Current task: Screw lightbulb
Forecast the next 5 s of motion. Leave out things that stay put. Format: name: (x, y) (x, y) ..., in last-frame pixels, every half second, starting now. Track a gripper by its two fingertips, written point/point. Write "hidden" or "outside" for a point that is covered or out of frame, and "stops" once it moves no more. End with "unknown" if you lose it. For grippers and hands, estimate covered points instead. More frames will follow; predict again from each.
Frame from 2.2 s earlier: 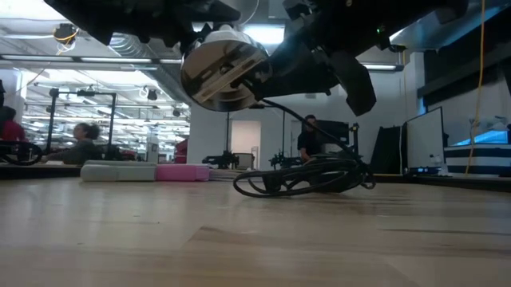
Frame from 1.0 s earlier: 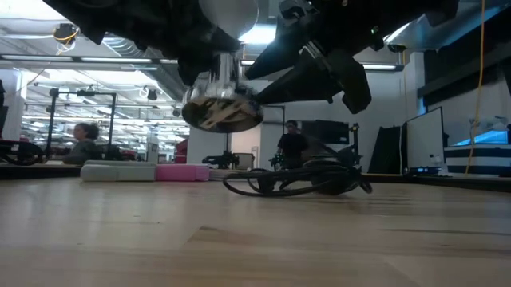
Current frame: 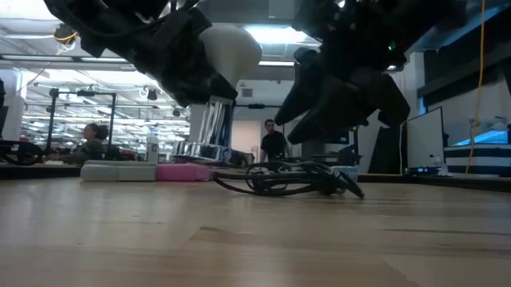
white light bulb: (230, 56) (231, 58) (231, 54) (225, 39) (222, 29) (224, 27) (236, 16) (239, 12) (238, 9) (239, 6) hidden
chrome lamp socket base: (212, 137) (217, 137) (215, 136) (206, 132) (200, 129) (206, 124) (236, 96) (243, 87) (246, 80) (245, 69) (240, 53)
bundled black power cord: (289, 179) (289, 178) (292, 181) (273, 177) (230, 175) (228, 175) (228, 173) (233, 173) (233, 173) (227, 173) (207, 174)
robot's left gripper: (234, 103)/(235, 96) (236, 103)/(238, 97) (238, 99)/(239, 92) (232, 91)/(229, 81) (230, 86)/(225, 75) (231, 86)/(226, 75) (248, 65)/(250, 48) (252, 57)/(254, 38) (253, 53)/(255, 32) (252, 45)/(253, 23) (254, 18)/outside
robot's right gripper: (289, 140)/(276, 123) (303, 150)/(283, 138) (304, 207)/(288, 186) (286, 192)/(281, 178) (271, 178)/(267, 165) (274, 129)/(271, 116) (293, 91)/(288, 73) (280, 72)/(275, 55) (274, 68)/(269, 51) (274, 65)/(271, 52) (272, 58)/(271, 48)

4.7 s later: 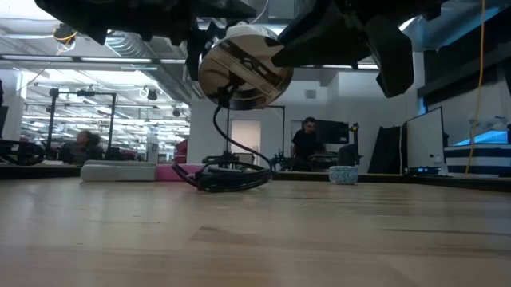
chrome lamp socket base: (245, 65) (236, 45) (211, 19) (196, 4) (196, 4) (214, 10) (244, 25) (251, 40) (248, 37) (248, 40) (244, 42)
bundled black power cord: (225, 173) (195, 175) (115, 171) (61, 170) (44, 174) (60, 173) (99, 172) (141, 173) (145, 174) (147, 174) (141, 173)
robot's left gripper: (254, 32)/(254, 10) outside outside outside outside outside outside (258, 9)/outside (256, 2)/outside (256, 3)/outside (253, 10)/outside
robot's right gripper: (273, 61)/(272, 53) (270, 54)/(268, 45) (257, 28)/(255, 18) (247, 1)/outside (248, 4)/outside (253, 14)/outside (278, 19)/outside (276, 20)/outside (250, 27)/(245, 2) (247, 19)/(244, 6) (249, 24)/(246, 13)

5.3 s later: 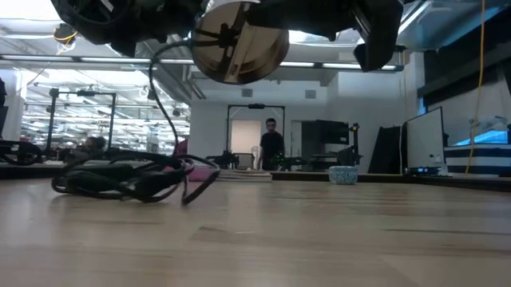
chrome lamp socket base: (239, 38) (226, 31) (222, 35) (233, 53) (244, 72) (246, 69) (246, 69) (246, 67) (236, 59) (230, 62) (230, 76)
bundled black power cord: (132, 173) (97, 174) (82, 174) (98, 173) (113, 172) (139, 172) (139, 172) (140, 172) (116, 173) (132, 177) (186, 183)
robot's left gripper: outside outside outside outside (255, 44)/(251, 24) (256, 40)/(252, 19) (256, 40)/(252, 19) (255, 37)/(250, 17) (239, 9)/outside outside outside
robot's right gripper: (248, 21)/(246, 11) (248, 23)/(245, 12) (255, 46)/(252, 33) (266, 59)/(262, 35) (269, 0)/outside (252, 45)/(244, 27) (246, 45)/(240, 36) (250, 50)/(246, 43) (251, 51)/(246, 43) (266, 71)/(261, 61) (277, 75)/(272, 65)

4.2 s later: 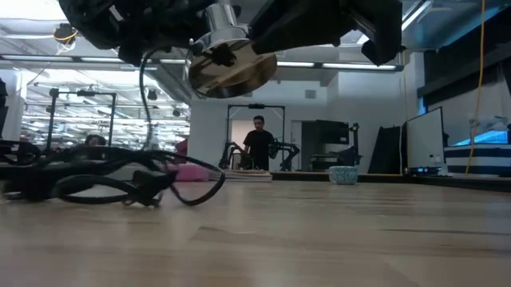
white light bulb: hidden hidden hidden (240, 16) (243, 29) (242, 24) (242, 12) (240, 11) (240, 5) hidden hidden
chrome lamp socket base: (230, 54) (230, 68) (230, 82) (233, 91) (239, 87) (242, 80) (247, 71) (253, 76) (240, 62) (222, 45) (201, 40)
bundled black power cord: (100, 174) (154, 179) (208, 185) (262, 185) (294, 175) (305, 172) (314, 170) (325, 171) (344, 174) (329, 172) (286, 171)
robot's left gripper: (231, 1)/outside outside (236, 15)/outside (254, 59)/(251, 43) (254, 64)/(254, 46) (256, 62)/(257, 42) (258, 50)/(258, 30) (257, 49)/(257, 30) (249, 23)/(238, 6) outside outside
robot's right gripper: (253, 54)/(248, 45) (275, 75)/(270, 65) (274, 65)/(270, 55) (278, 27)/(273, 17) (279, 31)/(269, 13) (266, 46)/(255, 31) (261, 56)/(252, 42) (267, 61)/(263, 55) (274, 67)/(267, 60) (271, 66)/(262, 56) (261, 63)/(254, 53)

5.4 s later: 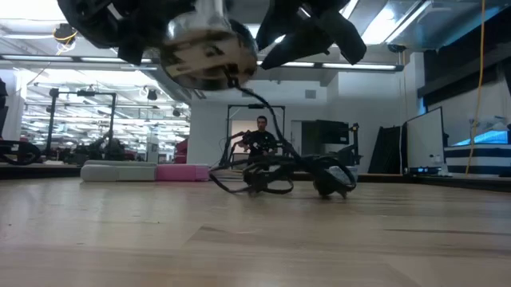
white light bulb: hidden hidden hidden (238, 24) (238, 17) (231, 8) (212, 0) hidden hidden (236, 33) (236, 26)
chrome lamp socket base: (208, 45) (222, 58) (235, 72) (244, 79) (246, 77) (246, 73) (242, 64) (236, 62) (234, 71) (239, 84) (245, 72)
bundled black power cord: (286, 171) (285, 172) (283, 174) (283, 175) (286, 175) (283, 174) (272, 173) (253, 173) (238, 174) (252, 174) (253, 174)
robot's left gripper: (229, 1)/outside (250, 65)/(247, 49) (251, 70)/(251, 52) (254, 58)/(253, 39) (254, 55)/(252, 35) (251, 41)/(243, 25) (238, 21)/(221, 8) (233, 16)/(215, 5) (245, 37)/(233, 24) (248, 68)/(246, 50) (251, 63)/(251, 43)
robot's right gripper: (263, 66)/(253, 51) (283, 83)/(268, 66) (262, 65)/(252, 49) (255, 61)/(245, 47) (254, 58)/(250, 53) (259, 63)/(254, 58) (261, 65)/(254, 57) (258, 63)/(247, 51) (263, 69)/(244, 50) (261, 66)/(243, 48) (245, 50)/(234, 33)

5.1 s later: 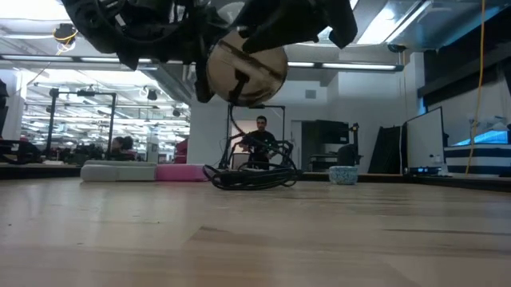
white light bulb: (236, 24) hidden hidden hidden hidden hidden (225, 5) (234, 18) (235, 6) stops
chrome lamp socket base: (246, 68) (249, 61) (252, 54) (255, 48) (254, 56) (253, 64) (252, 73) (254, 76) (266, 55) (268, 52) (267, 50)
bundled black power cord: (252, 174) (253, 173) (253, 172) (254, 171) (247, 172) (240, 173) (233, 174) (212, 173) (208, 174) stops
robot's left gripper: (252, 57)/(251, 37) (255, 41)/(252, 20) (249, 19)/(238, 2) (241, 8)/outside (235, 2)/outside (241, 14)/(226, 4) (249, 44)/(240, 31) (251, 56)/(248, 38) (258, 42)/(256, 22) (258, 35)/(256, 14) (258, 34)/(256, 13)
robot's right gripper: (244, 49)/(233, 32) (240, 40)/(237, 36) (240, 42)/(235, 35) (250, 54)/(242, 45) (255, 60)/(247, 50) (251, 56)/(236, 39) (251, 54)/(232, 33) (248, 49)/(231, 30) (238, 37)/(226, 23) (243, 49)/(234, 35) (241, 44)/(238, 41)

